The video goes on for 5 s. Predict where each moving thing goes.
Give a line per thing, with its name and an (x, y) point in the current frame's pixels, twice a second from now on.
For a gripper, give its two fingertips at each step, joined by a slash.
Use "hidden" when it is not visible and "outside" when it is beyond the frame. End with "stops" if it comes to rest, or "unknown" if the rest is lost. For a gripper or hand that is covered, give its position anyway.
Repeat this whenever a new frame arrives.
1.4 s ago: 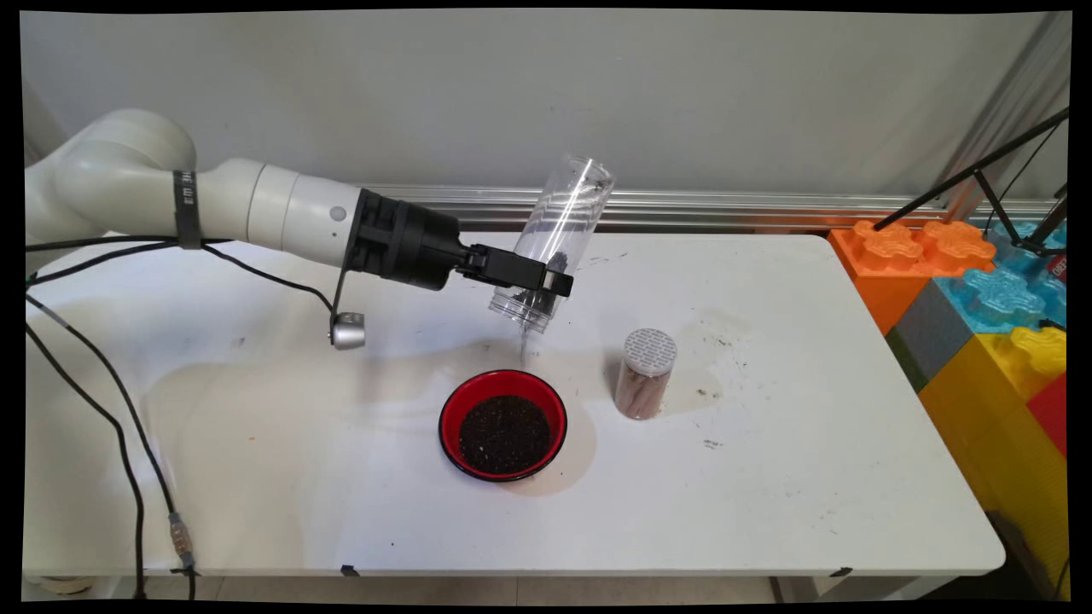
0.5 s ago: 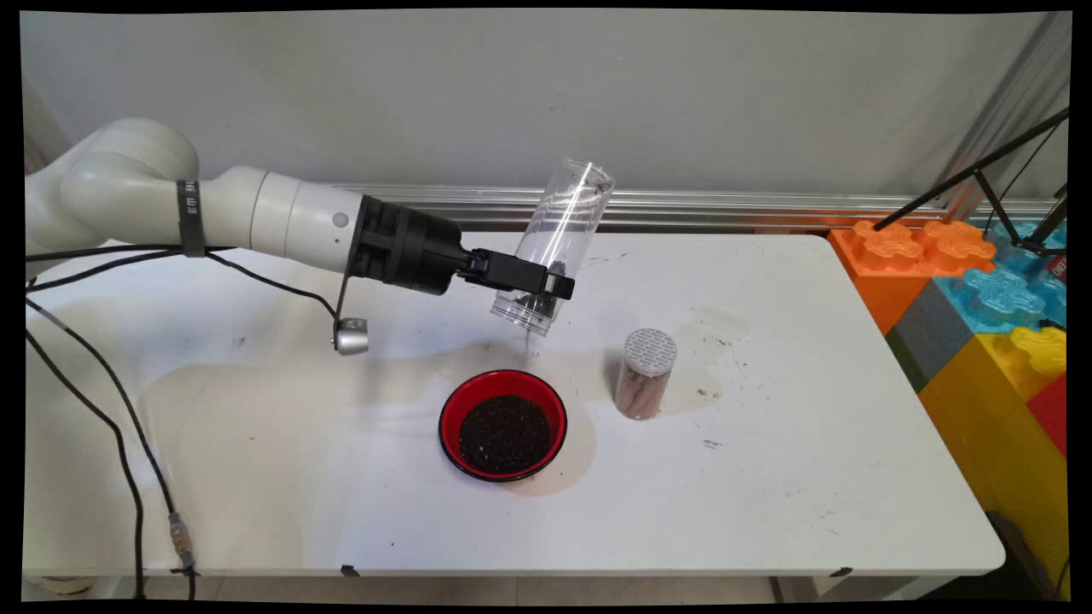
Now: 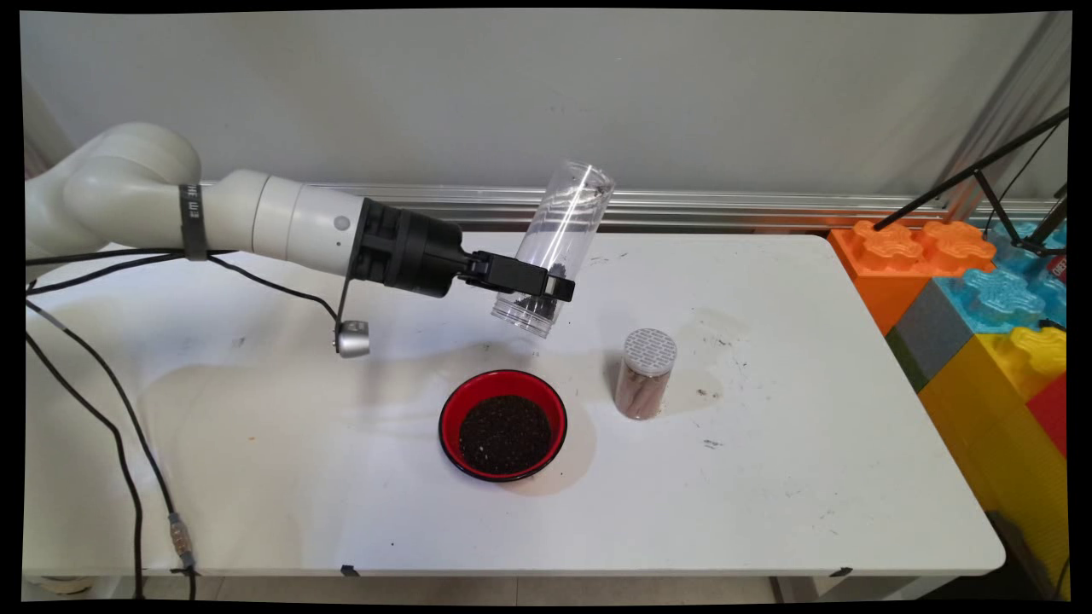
clear plastic bottle: (555, 249) (554, 249) (553, 249) (552, 249) (544, 244) (526, 245) (514, 252) (504, 259) (504, 266) (510, 268) (523, 267)
black two-finger gripper: (572, 292)/(556, 307) (571, 291)/(556, 307) (570, 290)/(555, 307) (570, 289)/(554, 307) (564, 281)/(547, 302) (548, 278)/(528, 306) (539, 276)/(515, 311) (534, 275)/(507, 316) (541, 269)/(512, 315) (550, 261)/(522, 310) (559, 254)/(537, 302)

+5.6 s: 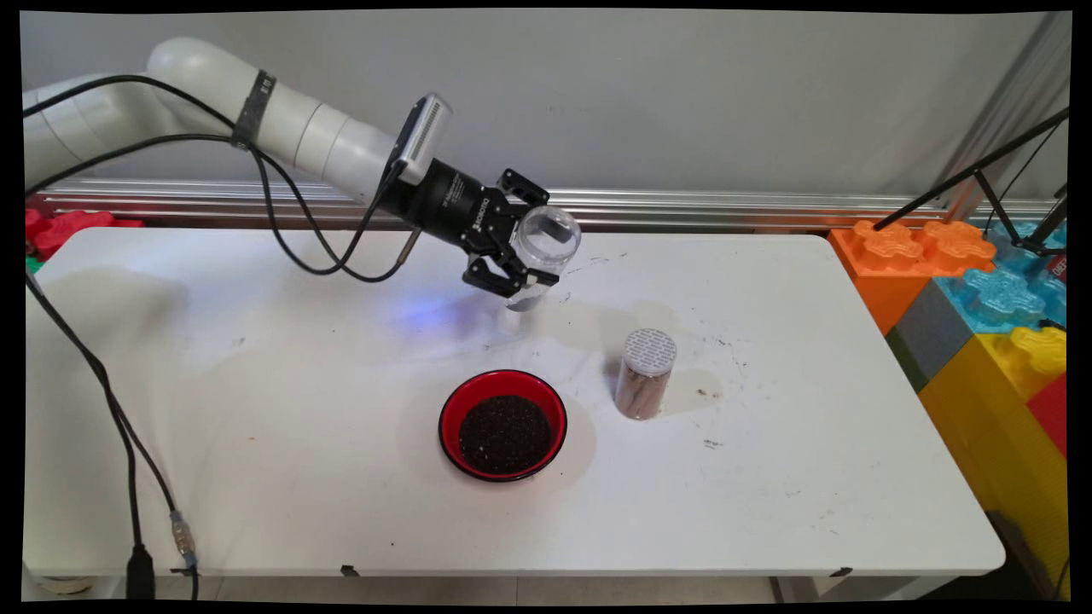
clear plastic bottle: (541, 258) (543, 250) (546, 249) (541, 251) (537, 257) (535, 263) (537, 269) (540, 276) (543, 286) (545, 295) (546, 301)
black two-finger gripper: (568, 237)/(558, 280) (571, 223)/(564, 261) (573, 216)/(571, 250) (570, 215)/(568, 248) (565, 220)/(563, 252) (562, 226)/(560, 257) (563, 231)/(561, 262) (566, 239)/(566, 271) (568, 248)/(569, 281) (568, 259)/(571, 291) (568, 265)/(572, 297)

